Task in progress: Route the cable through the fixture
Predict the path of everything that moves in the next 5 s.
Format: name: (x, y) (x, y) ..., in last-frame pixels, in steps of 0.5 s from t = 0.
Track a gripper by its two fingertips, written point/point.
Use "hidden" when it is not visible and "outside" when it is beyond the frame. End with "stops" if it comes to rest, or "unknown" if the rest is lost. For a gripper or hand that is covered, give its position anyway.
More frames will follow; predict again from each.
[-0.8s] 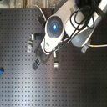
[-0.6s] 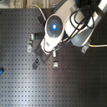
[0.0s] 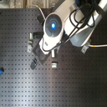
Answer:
robot's right gripper: (54, 40)/(54, 39) (54, 41)/(54, 40) (53, 40)/(54, 39) (52, 40)/(53, 39) (53, 39)/(54, 39) (53, 38)/(53, 37) (53, 41)/(54, 40) (54, 40)/(55, 40) (55, 38)/(56, 39) stops

